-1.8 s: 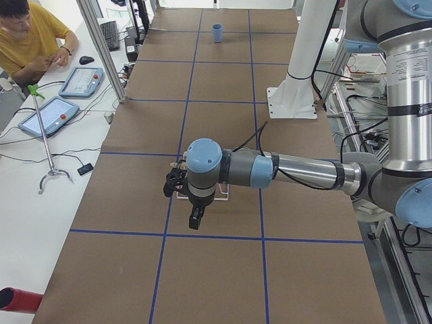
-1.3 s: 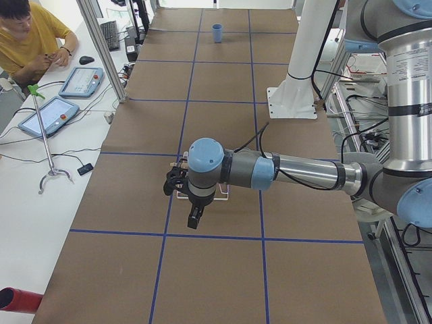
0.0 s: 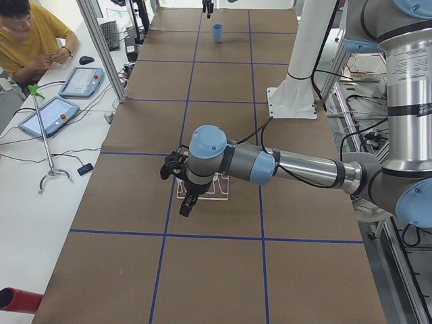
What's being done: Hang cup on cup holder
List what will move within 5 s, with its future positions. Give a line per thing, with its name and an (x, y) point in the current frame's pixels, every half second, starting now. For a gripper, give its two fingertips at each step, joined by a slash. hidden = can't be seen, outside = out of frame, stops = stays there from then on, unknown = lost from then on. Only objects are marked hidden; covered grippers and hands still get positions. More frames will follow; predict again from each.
light blue cup: (217, 33) (217, 33) (217, 33) (217, 33) (215, 31) (212, 28) (209, 24) (208, 18) (207, 13) (215, 16) (223, 19)
robot's left gripper: (186, 213)/(197, 191) (186, 214)/(197, 193) (186, 215)/(197, 193) (186, 215)/(198, 193) (187, 216)/(198, 194) (185, 212)/(197, 191) (177, 188)/(190, 167) (180, 148)/(189, 126) (187, 119)/(194, 97) (199, 94)/(202, 71) (210, 64)/(210, 42)
robot's right gripper: (206, 16)/(201, 11) (210, 21)/(206, 15) (212, 24)/(207, 18) (211, 25)/(208, 21) (210, 26)/(210, 25) (208, 20)/(207, 20) (204, 17)/(204, 17) (202, 13)/(202, 13) (204, 7)/(203, 8) (208, 11)/(208, 11) (219, 21)/(219, 21)

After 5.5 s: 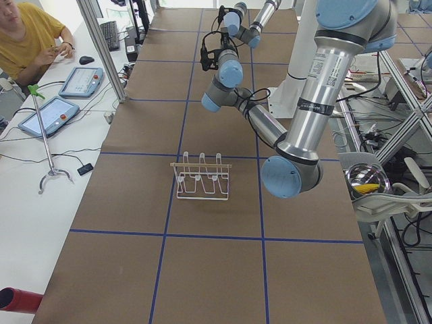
light blue cup: (232, 22) (235, 29) (238, 36) (238, 38) (238, 38) (238, 38) (238, 39) (236, 41) (229, 47) (213, 59) hidden
robot's left gripper: (224, 54)/(223, 33) (230, 55)/(229, 35) (232, 55)/(231, 35) (233, 56)/(231, 36) (235, 56)/(234, 36) (236, 55)/(235, 38) (236, 53)/(235, 39) (235, 53)/(235, 39) (229, 60)/(229, 45) (212, 71)/(213, 56) (198, 88)/(200, 73)
robot's right gripper: (228, 28)/(228, 29) (234, 39)/(234, 40) (235, 46)/(235, 47) (235, 45)/(235, 46) (235, 46)/(234, 47) (234, 46)/(234, 47) (234, 43)/(232, 49) (229, 36)/(224, 51) (214, 39)/(211, 50) (195, 33)/(195, 39) (192, 25)/(192, 25)

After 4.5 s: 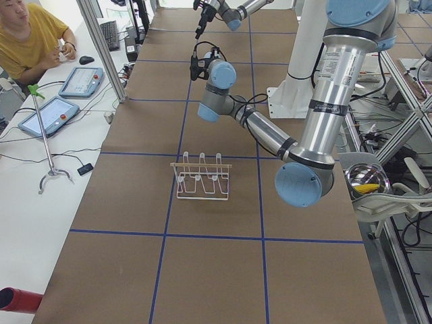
light blue cup: (211, 60) hidden hidden (178, 112) (174, 125) (170, 138) (176, 142) (183, 146) (186, 152) (189, 158) (190, 160)
robot's left gripper: (211, 72)/(212, 57) (197, 89)/(199, 74) (186, 104)/(189, 90) (177, 116)/(181, 102) (167, 129)/(172, 116) (167, 139)/(172, 127) (177, 142)/(182, 131) (181, 145)/(186, 134) (185, 150)/(190, 139) (186, 157)/(190, 146) (187, 159)/(191, 149)
robot's right gripper: (195, 33)/(194, 38) (192, 24)/(192, 24) (197, 18)/(196, 13) (204, 11)/(202, 5) (209, 3)/outside (211, 1)/outside stops

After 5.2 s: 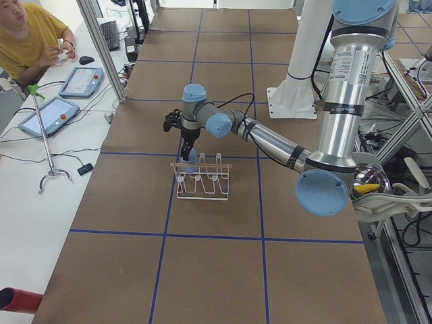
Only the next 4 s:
robot's left gripper: (185, 160)/(190, 150) (182, 159)/(189, 145) (170, 168)/(181, 153) (176, 206)/(187, 186) (192, 227)/(200, 204) (196, 221)/(204, 198) stops

